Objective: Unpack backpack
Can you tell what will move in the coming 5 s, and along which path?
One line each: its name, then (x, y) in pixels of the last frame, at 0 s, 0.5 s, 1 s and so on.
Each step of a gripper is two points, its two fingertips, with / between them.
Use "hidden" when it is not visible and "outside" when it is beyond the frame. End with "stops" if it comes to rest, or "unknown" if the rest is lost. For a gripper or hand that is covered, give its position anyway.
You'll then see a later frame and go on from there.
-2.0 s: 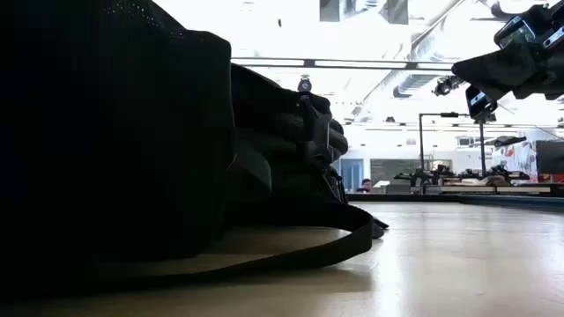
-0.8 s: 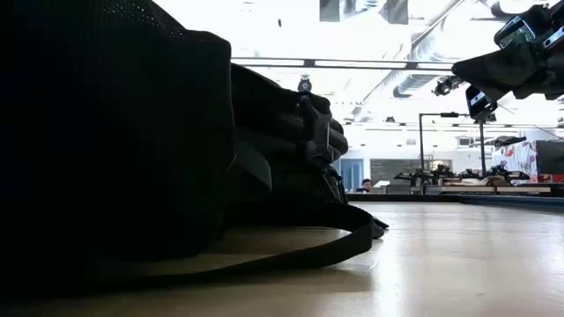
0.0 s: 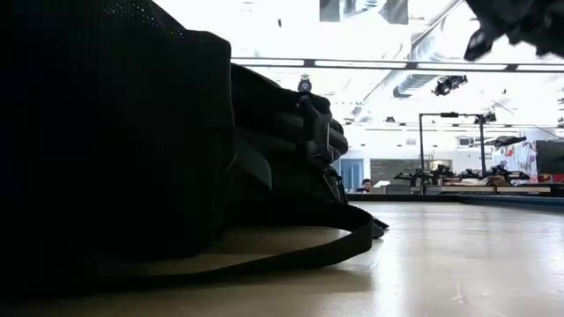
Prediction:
black backpack: (150, 145) (150, 145) (150, 145) (129, 142) (141, 104) (167, 119) (194, 150) (193, 147) (192, 145) (190, 139) (184, 132)
robot's left gripper: (126, 41)/(126, 40) (127, 40)/(127, 40) (133, 21)/(133, 21) (138, 48)/(138, 48) (133, 22)/(133, 22) outside outside outside (267, 81)/(264, 87) (262, 25)/(256, 26) (239, 80)/(239, 82)
robot's right gripper: outside (387, 10)/(374, 16) (351, 138)/(316, 117) (272, 187)/(261, 172) (286, 59)/(286, 58) (330, 10)/(330, 10) (311, 156)/(311, 156) (298, 134)/(298, 134) (305, 130)/(305, 131) (275, 90)/(275, 90) (289, 107)/(284, 104)

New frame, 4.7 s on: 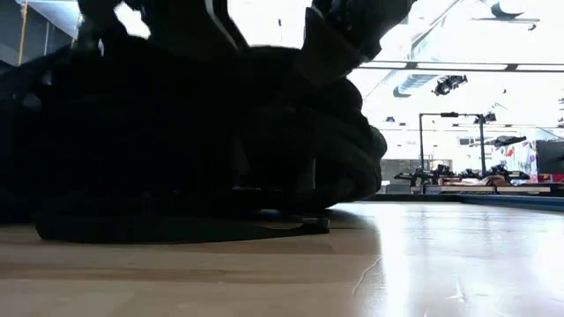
black backpack: (189, 136) (180, 129) (172, 123) (244, 125) (311, 135) (230, 149) (224, 163) (211, 166) (201, 167) stops
robot's left gripper: (262, 64)/(257, 72) (196, 63)/(196, 63) (88, 28)/(88, 28) (166, 73)/(170, 77) (163, 34)/(170, 40) (110, 3)/(100, 3) (171, 55)/(170, 58) (103, 161)/(103, 165) (91, 161)/(90, 162) (92, 161)/(92, 162) (103, 158)/(103, 158)
robot's right gripper: (275, 97)/(275, 98) (333, 79)/(314, 73) (330, 161)/(308, 139) (364, 56)/(364, 56) (294, 95)/(294, 95) (123, 26)/(134, 36) (324, 20)/(305, 29) (375, 150)/(375, 139) (321, 132)/(319, 126) (336, 165)/(339, 158) (333, 163)/(334, 163)

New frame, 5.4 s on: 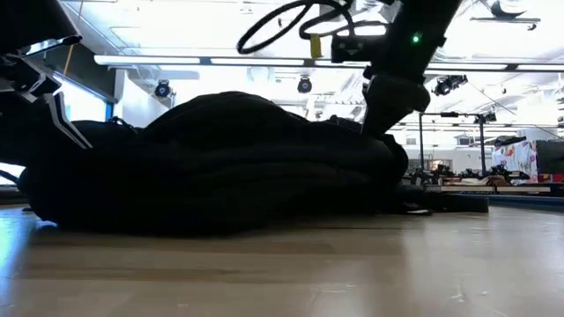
black backpack: (210, 165) (214, 164) (219, 164) (223, 164) (243, 159) (237, 169) (233, 158) (192, 139) (203, 138) (214, 137) (214, 138)
robot's left gripper: (106, 165)/(106, 165) (106, 168)/(105, 169) (105, 169)/(105, 169) (116, 166)/(116, 166) (151, 173)/(151, 173) (145, 176)/(145, 176) (144, 174)/(144, 174) outside (260, 55)/(252, 60) (285, 99)/(268, 105) (240, 72)/(221, 78)
robot's right gripper: (361, 144)/(361, 140) (334, 145)/(324, 131) (329, 149)/(324, 143) (354, 142)/(354, 141) (316, 128)/(316, 128) (279, 129)/(279, 129) (335, 166)/(335, 166) (301, 144)/(301, 144) (301, 142)/(301, 142) (312, 153)/(312, 153) (330, 152)/(330, 152)

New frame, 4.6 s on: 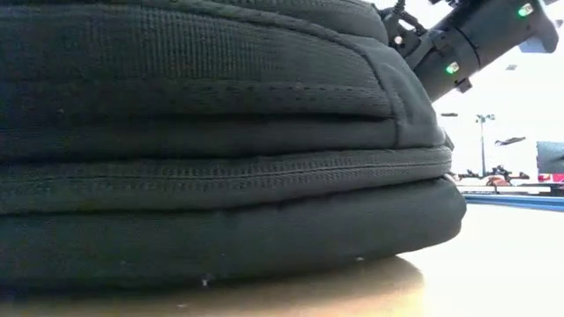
black backpack: (216, 137) (213, 138) (210, 139) (207, 141) (208, 141) (191, 147) (187, 149) (187, 151) (200, 152) (215, 156) (218, 161)
robot's left gripper: (280, 103)/(263, 108) (268, 72)/(251, 79) (310, 138)/(295, 146) (276, 161)/(276, 161) (260, 157)/(260, 157) (208, 150)/(208, 150) (191, 101)/(191, 103) (302, 76)/(294, 83) (355, 101)/(342, 111) (352, 130)/(351, 131) (349, 124)/(349, 124)
robot's right gripper: (317, 154)/(317, 154) (325, 148)/(325, 148) (323, 149)/(323, 149) (327, 147)/(327, 147) (352, 112)/(352, 112) (397, 12)/(397, 13) (387, 66)/(387, 66) (386, 80)/(386, 80) (407, 75)/(407, 75) (395, 110)/(395, 110) (265, 126)/(265, 126)

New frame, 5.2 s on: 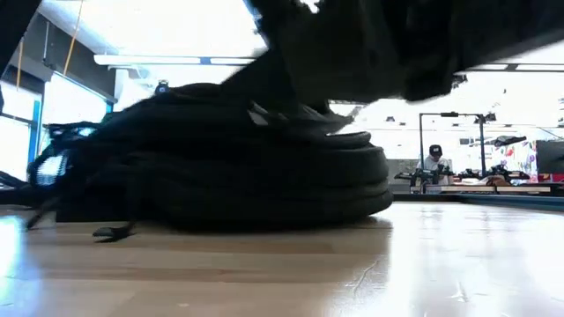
black backpack: (214, 161) (172, 141) (172, 140) (185, 134) (195, 130) (195, 130) (198, 127) (206, 120) (292, 122) (327, 116) (339, 114)
robot's left gripper: (325, 101)/(325, 103) (185, 23)/(179, 21) outside outside outside outside outside outside (37, 144)/(37, 144) (28, 78)/(28, 78) (74, 32)/(38, 3)
robot's right gripper: (229, 74)/(229, 74) outside outside outside outside outside outside (277, 75)/(277, 73) (428, 37)/(425, 38) outside outside

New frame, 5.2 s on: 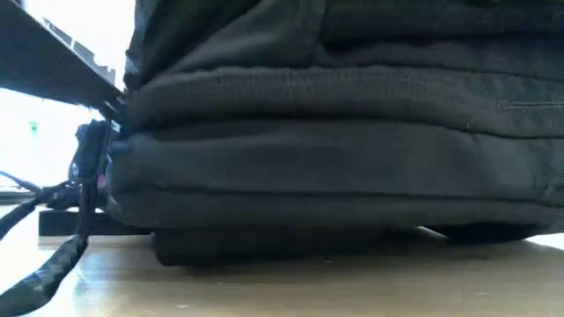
black backpack: (344, 114) (350, 115) (357, 116) (352, 116) (339, 116) (311, 123) (299, 126) (292, 125) (282, 128) (274, 128) (235, 130)
robot's left gripper: (144, 89)/(140, 79) (132, 114)/(132, 113) (160, 107)/(161, 108) (135, 122)/(137, 124) (86, 132)/(91, 144) outside outside outside outside outside outside
robot's right gripper: outside outside outside outside outside outside outside outside outside/(521, 96) (383, 81)/(376, 68) (383, 108)/(362, 100)

